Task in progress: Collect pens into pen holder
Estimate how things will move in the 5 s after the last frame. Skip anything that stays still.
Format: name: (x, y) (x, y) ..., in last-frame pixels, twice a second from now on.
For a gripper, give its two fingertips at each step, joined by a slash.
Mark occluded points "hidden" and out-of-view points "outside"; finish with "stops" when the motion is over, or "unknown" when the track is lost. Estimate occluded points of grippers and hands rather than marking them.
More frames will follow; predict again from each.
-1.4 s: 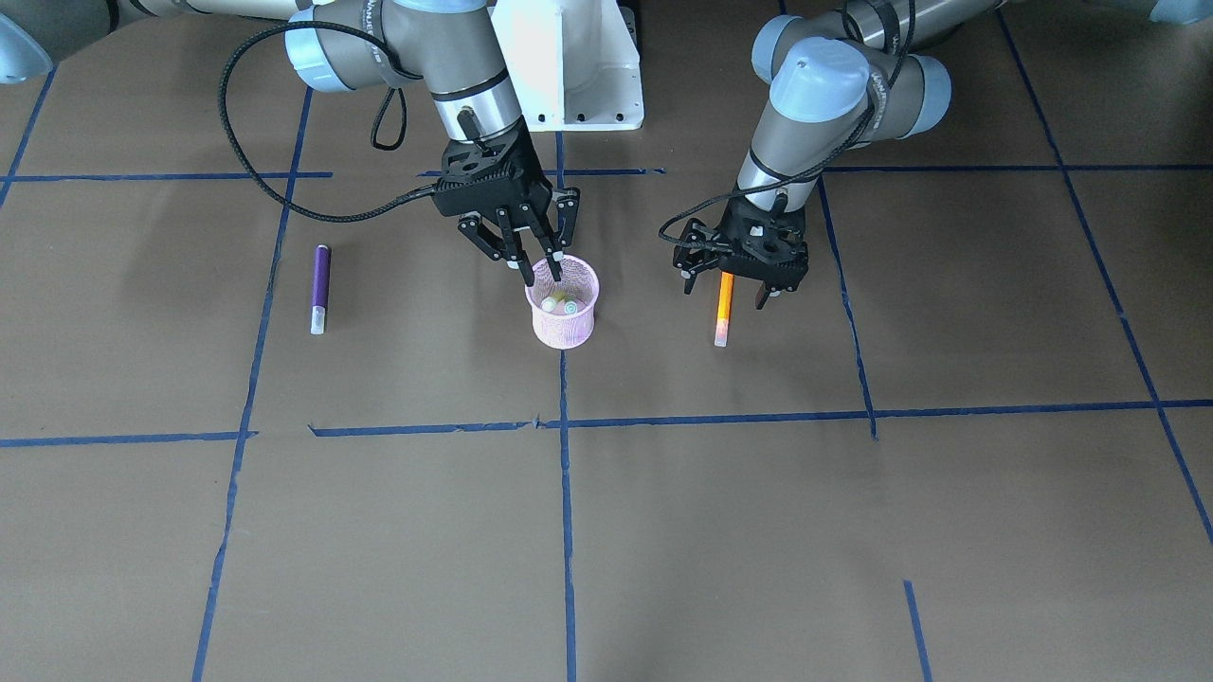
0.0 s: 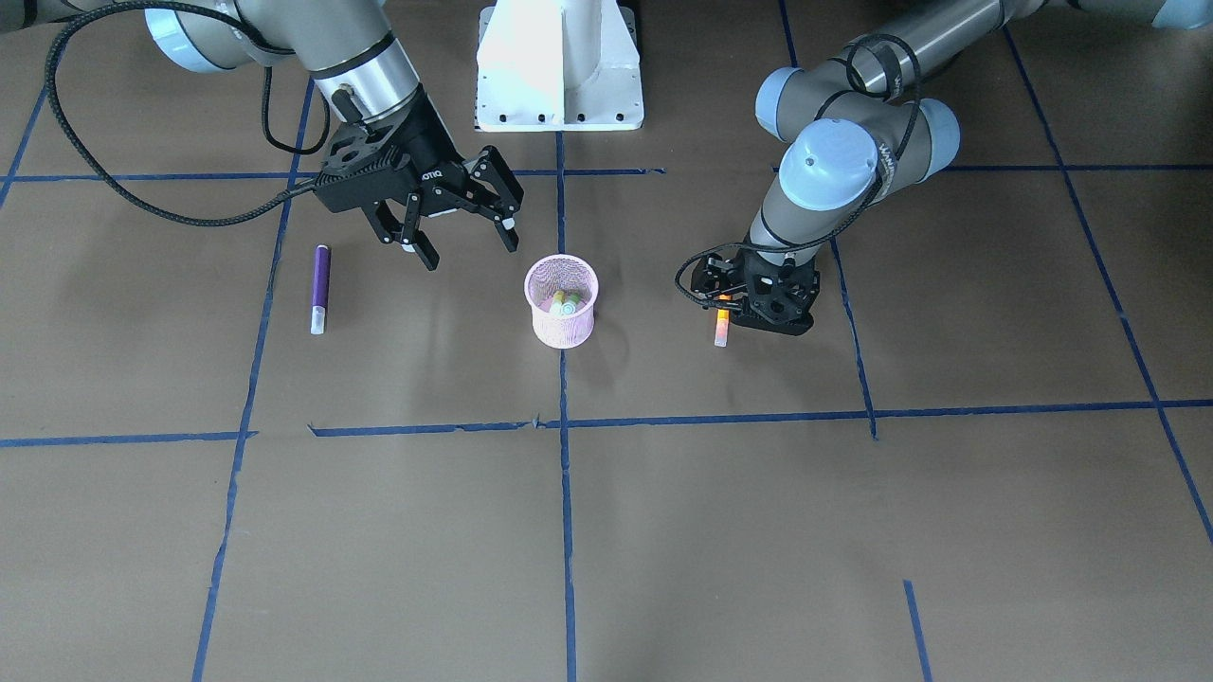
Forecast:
orange pen: (724, 307) (724, 307) (724, 307) (724, 307) hidden hidden hidden (631, 294) (617, 290) (591, 284) (565, 278)
robot's left gripper: (769, 317)/(707, 305) (769, 313)/(706, 303) (751, 312)/(695, 304) (743, 316)/(699, 310) (735, 319)/(719, 316) (732, 319)/(721, 317) (715, 313)/(704, 310) (662, 301)/(650, 296) (588, 290)/(575, 284) (561, 278)/(548, 271) (561, 286)/(548, 280)
robot's right gripper: (511, 242)/(438, 261) (473, 229)/(401, 248) (465, 232)/(393, 250) (465, 232)/(393, 250) (465, 234)/(393, 251) (465, 235)/(392, 252) (459, 234)/(387, 251) (420, 245)/(347, 261) (376, 257)/(302, 270) (353, 261)/(279, 274) (347, 263)/(274, 275)

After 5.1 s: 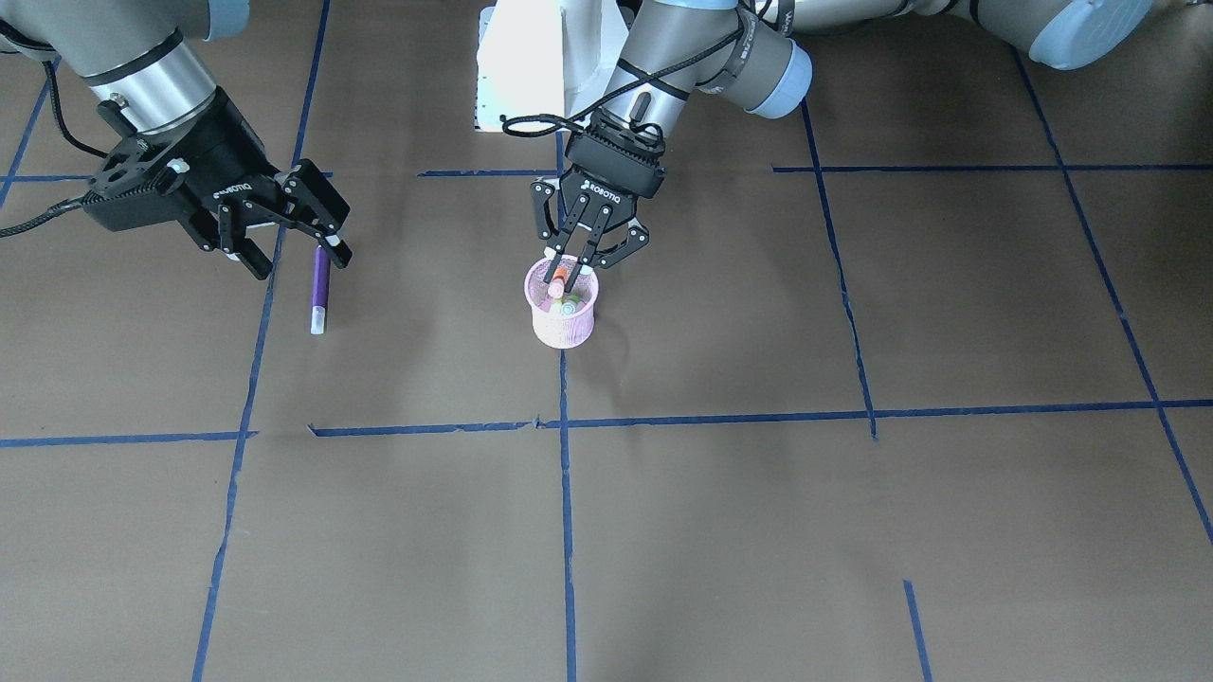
orange pen: (561, 277) (561, 285) (561, 294) stops
purple pen: (320, 288) (320, 288) (320, 288) (320, 288) (320, 288) (320, 288) (320, 288) (322, 287) (325, 286) (360, 284) (428, 277)
robot's left gripper: (561, 288)/(549, 282) (583, 296)/(528, 270) (622, 316)/(562, 292) (736, 333)/(674, 315) (836, 286)/(771, 278) (874, 264)/(807, 259) (878, 262)/(808, 258) stops
robot's right gripper: (347, 263)/(273, 275) (335, 263)/(262, 274) (269, 288)/(198, 295) (256, 316)/(189, 321) (313, 302)/(248, 305) (346, 296)/(287, 297) (346, 299)/(300, 299) (332, 300)/(315, 299) (331, 299)/(319, 298) (359, 292)/(347, 292) (450, 282)/(437, 282)

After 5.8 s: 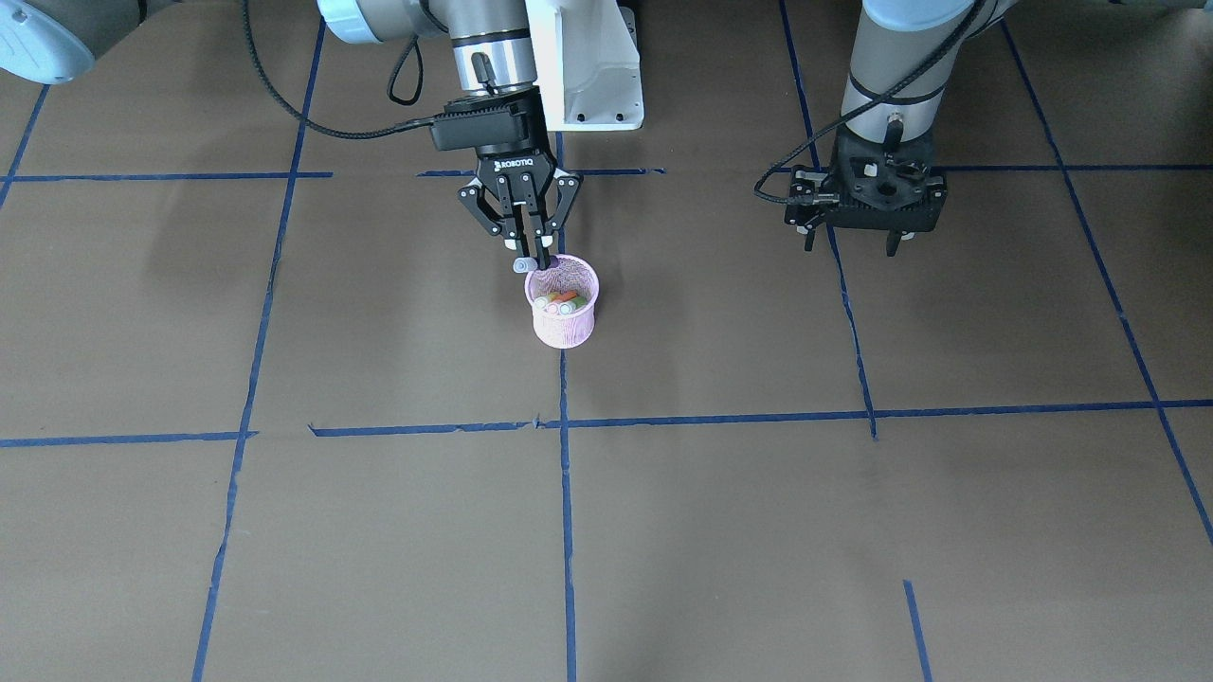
purple pen: (536, 261) (543, 279) (549, 297) stops
robot's left gripper: (887, 252)/(811, 247) (887, 252)/(812, 247) (896, 257)/(820, 250) (972, 273)/(891, 262) (1077, 282)/(987, 261) (1198, 260)/(1111, 232) outside/(1207, 206) outside outside outside outside
robot's right gripper: (544, 269)/(530, 270) (551, 271)/(537, 272) (563, 259)/(503, 264) (428, 270)/(348, 278) (192, 301)/(104, 313) outside outside outside outside outside outside

